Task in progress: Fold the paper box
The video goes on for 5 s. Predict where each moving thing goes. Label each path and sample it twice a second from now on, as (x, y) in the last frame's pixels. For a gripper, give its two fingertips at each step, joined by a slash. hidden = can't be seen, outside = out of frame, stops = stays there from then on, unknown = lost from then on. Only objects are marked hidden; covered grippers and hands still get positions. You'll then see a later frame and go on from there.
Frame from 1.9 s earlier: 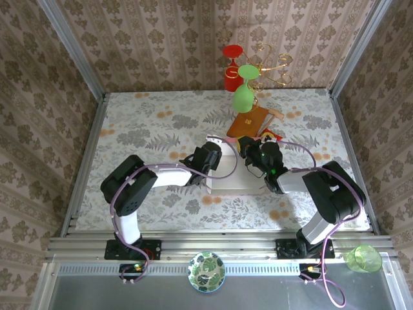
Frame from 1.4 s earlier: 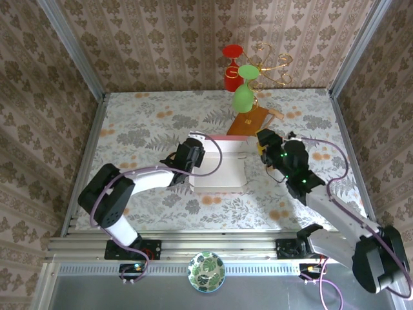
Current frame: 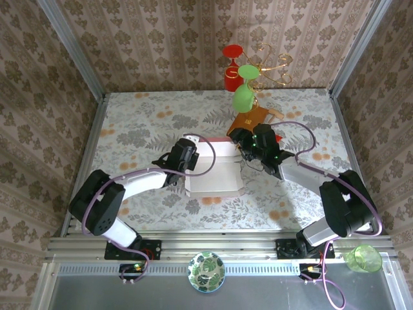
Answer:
pink and white paper box: (214, 167) (208, 149) stops
robot's left gripper: (188, 150)/(189, 150) (178, 138)/(178, 138) (176, 144)/(176, 144) (176, 145)/(177, 145) (177, 145)/(177, 145) (178, 145)/(178, 145) (178, 144)/(179, 144) (178, 139)/(178, 139) (187, 140)/(188, 140) stops
robot's right gripper: (231, 134)/(237, 144) (253, 134)/(257, 142) (244, 148)/(249, 155) (239, 141)/(244, 149) (234, 138)/(238, 144) (229, 138)/(233, 144) (223, 140)/(227, 145) (242, 117)/(247, 121) (255, 125)/(257, 128) (246, 129)/(248, 131) (242, 133)/(244, 133)

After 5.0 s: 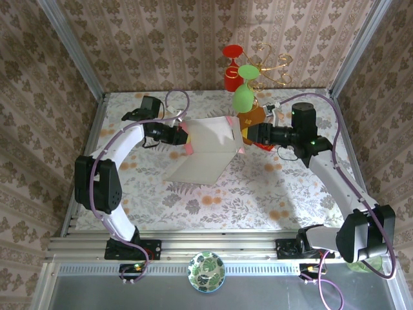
pink and white paper box: (206, 149) (206, 149) (206, 148) (207, 147) (208, 146) (211, 147) (216, 149) (217, 150) stops
robot's right gripper: (241, 133)/(244, 133) (237, 135)/(242, 134) (232, 133)/(238, 131) (230, 131)/(235, 130) (231, 132)/(234, 131) (235, 131)/(235, 131) (239, 134)/(239, 134) (240, 135)/(242, 135) (237, 137)/(242, 136) (237, 137)/(242, 136) (242, 134)/(242, 134)

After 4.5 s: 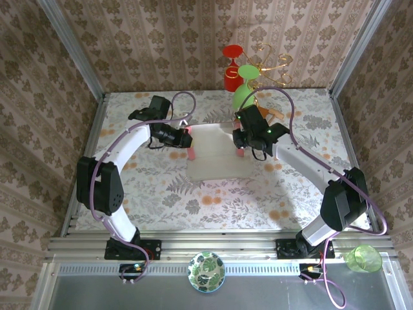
pink and white paper box: (217, 151) (219, 151) (220, 151) (221, 151) (221, 151) (222, 148) (224, 146) (224, 144) (224, 142) (225, 140) (226, 138)
robot's left gripper: (192, 145)/(193, 145) (193, 144)/(193, 144) (196, 144)/(196, 144) (196, 143)/(197, 143) (197, 144)/(197, 144) (196, 145)/(196, 145) (196, 143)/(197, 143) (197, 141)/(197, 141) (198, 139)/(198, 139) (199, 138)/(200, 138) (200, 136)/(200, 136)
robot's right gripper: (237, 137)/(242, 136) (242, 134)/(242, 134) (246, 134)/(247, 134) (246, 134)/(247, 133) (246, 135)/(247, 134) (243, 140)/(248, 140) (245, 141)/(249, 141) (248, 138)/(249, 138) (250, 136)/(251, 136) (243, 132)/(254, 131) (245, 130)/(258, 130)

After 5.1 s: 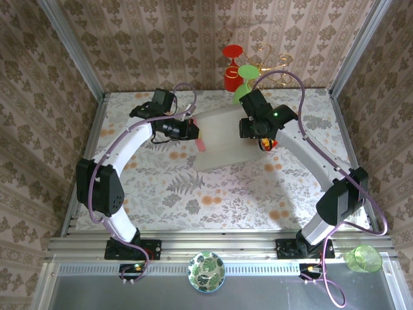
pink and white paper box: (226, 138) (226, 145) (226, 152) (227, 155) (225, 155) (223, 156) (218, 158) (214, 162) (214, 167) stops
robot's left gripper: (200, 137)/(200, 137) (199, 144)/(199, 144) (198, 150)/(199, 150) (199, 151)/(199, 151) (200, 150)/(200, 150) (198, 149)/(198, 149) (196, 150)/(196, 150) (193, 153)/(194, 153) (190, 158)/(193, 158) (191, 160)/(195, 160) (188, 164)/(193, 164)
robot's right gripper: (246, 129)/(260, 129) (247, 134)/(262, 134) (245, 139)/(256, 138) (253, 139)/(254, 139) (254, 137)/(255, 137) (252, 139)/(252, 139) (248, 142)/(249, 142) (244, 147)/(245, 147) (242, 152)/(242, 152) (239, 155)/(239, 155) (238, 156)/(239, 156)

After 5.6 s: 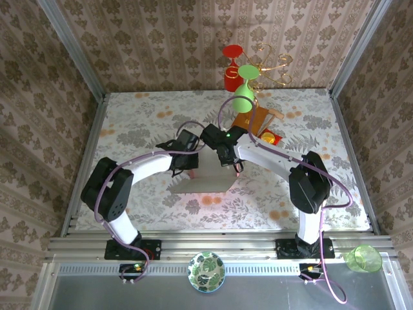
pink and white paper box: (210, 168) (213, 174) (213, 177) (211, 179) (214, 180) (214, 178) (213, 172) (212, 165) (210, 154) stops
robot's left gripper: (190, 162)/(191, 162) (185, 160)/(196, 159) (167, 142)/(178, 135) (177, 151)/(183, 144) (180, 155)/(183, 151) (184, 158)/(186, 155) (182, 152)/(184, 150) (169, 152)/(175, 147) (170, 183)/(175, 173) (178, 183)/(182, 171) (183, 179)/(186, 166)
robot's right gripper: (237, 156)/(237, 156) (237, 157)/(238, 157) (238, 158)/(238, 157) (233, 157)/(233, 156) (233, 157)/(233, 157) (236, 160)/(236, 160) (236, 154)/(237, 154) (236, 147)/(236, 147) (240, 145)/(240, 145) stops

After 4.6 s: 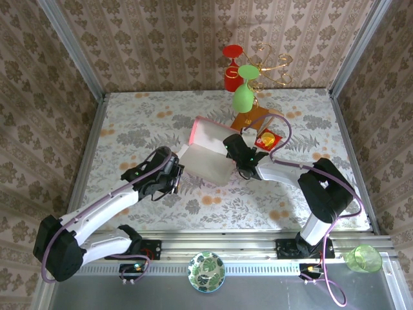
pink and white paper box: (211, 152) (211, 152) (212, 153) (212, 154) (196, 150) (196, 150) (195, 161) (195, 168) stops
robot's left gripper: (178, 182)/(182, 171) (184, 180)/(187, 167) (188, 182)/(190, 175) (187, 174)/(187, 174) (165, 160)/(166, 159) (171, 133)/(171, 133) (184, 134)/(184, 135) (190, 138)/(191, 139) (191, 140)/(191, 140) (192, 140)/(192, 140) (190, 136)/(192, 141)
robot's right gripper: (239, 146)/(240, 146) (240, 147)/(240, 147) (240, 148)/(240, 148) (238, 150)/(242, 151) (229, 137)/(244, 147) (230, 125)/(241, 132) (227, 141)/(237, 135) (214, 145)/(221, 137) (212, 140)/(215, 137) (211, 140)/(214, 137) (211, 138)/(211, 138)

